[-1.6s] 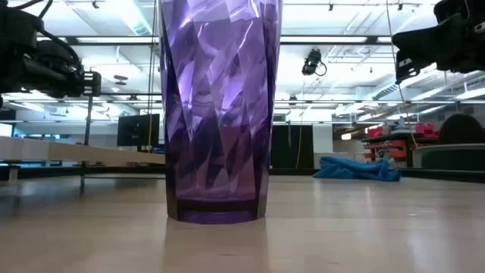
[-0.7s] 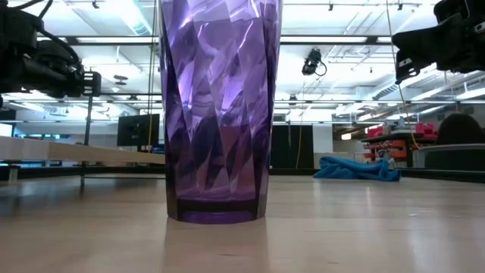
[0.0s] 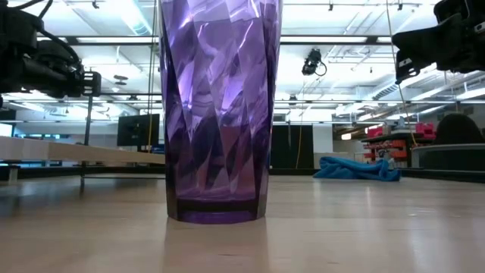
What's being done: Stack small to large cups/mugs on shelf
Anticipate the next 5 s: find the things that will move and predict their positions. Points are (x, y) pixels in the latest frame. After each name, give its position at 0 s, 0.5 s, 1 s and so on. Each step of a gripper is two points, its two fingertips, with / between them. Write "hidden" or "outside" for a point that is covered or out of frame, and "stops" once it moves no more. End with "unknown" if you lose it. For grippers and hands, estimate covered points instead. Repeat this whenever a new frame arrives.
robot's left gripper: (84, 88)/(86, 88) (84, 88)/(86, 88) (84, 88)/(85, 88) (84, 88)/(86, 88) (84, 88)/(86, 88) (84, 88)/(86, 88) (84, 88)/(85, 88) (84, 88)/(86, 88) (84, 88)/(86, 88) (115, 76)/(115, 75) outside

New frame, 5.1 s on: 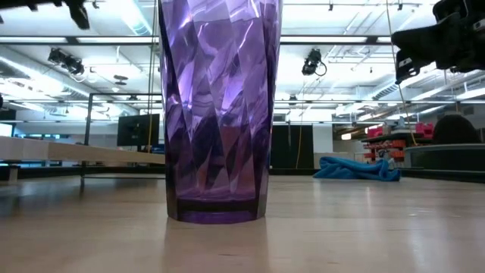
robot's right gripper: (392, 40)/(391, 40) outside outside (444, 58)/(444, 59) outside outside outside outside outside outside outside

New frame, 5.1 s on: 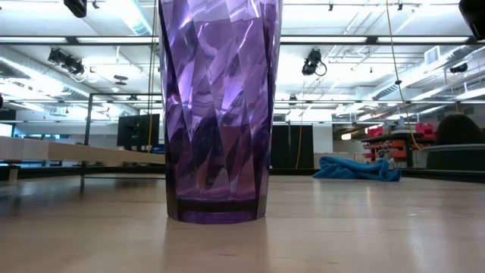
orange faceted cup: hidden (483, 78) (393, 76) (303, 75) (256, 93) (220, 115) (218, 128) (217, 138) stops
robot's right gripper: outside outside (397, 85)/(397, 85) (306, 66)/(306, 66) (249, 81)/(249, 81) (228, 105)/(228, 105) (224, 112)/(224, 112) (224, 117)/(224, 118) (220, 116)/(220, 117) (221, 109)/(221, 110) (236, 29)/(236, 30)

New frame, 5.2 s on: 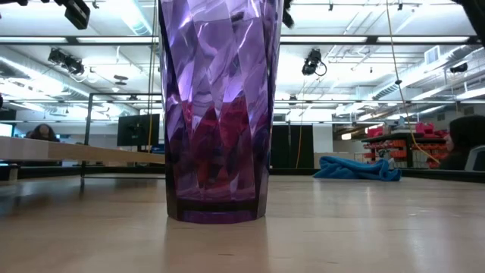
yellow mug with white handle: hidden hidden hidden hidden hidden hidden hidden (253, 149) (271, 118) (307, 89) (326, 105)
robot's right gripper: (250, 25)/(251, 27) (245, 81)/(246, 82) (253, 110)/(255, 113) (250, 117)/(254, 121) (249, 118)/(253, 122) (251, 124)/(255, 127) (254, 134)/(258, 137) (251, 135)/(252, 135) (258, 109)/(258, 109) (305, 76)/(305, 77) (311, 93)/(311, 93)

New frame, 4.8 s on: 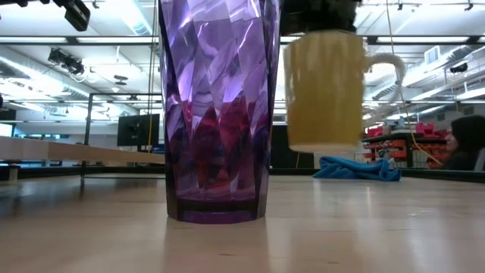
yellow mug with white handle: (332, 92) (318, 124) (319, 131) (313, 135) stops
robot's right gripper: (315, 84)/(315, 85) (302, 106)/(302, 107) (297, 110)/(296, 111) (295, 112)/(293, 116) (291, 73)/(290, 80) (342, 32)/(342, 37) (375, 11)/(374, 21) (377, 41)/(376, 50) stops

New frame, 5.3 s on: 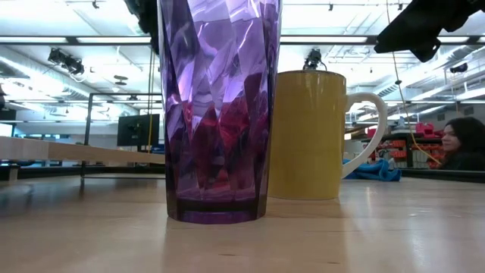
orange faceted cup: (217, 140) (217, 140) (217, 140) (217, 140) (217, 140) (206, 129) (181, 104) (147, 71) (124, 69) (120, 84) (117, 99)
robot's left gripper: (192, 54)/(192, 53) (194, 96)/(194, 94) (213, 101)/(213, 96) (216, 112)/(216, 107) (215, 125)/(214, 121) (216, 120)/(216, 120) (209, 55)/(209, 55) (178, 29)/(178, 29) (135, 48)/(135, 47) (127, 81)/(127, 81) (128, 92)/(128, 92)
robot's right gripper: (378, 44)/(376, 52) (379, 44)/(377, 52) (380, 48)/(378, 56) (381, 50)/(379, 58) (381, 51)/(380, 58) (382, 51)/(380, 59) (382, 51)/(380, 59) (384, 52)/(381, 59) (386, 51)/(383, 59) (382, 45)/(380, 54) (382, 45)/(380, 54)

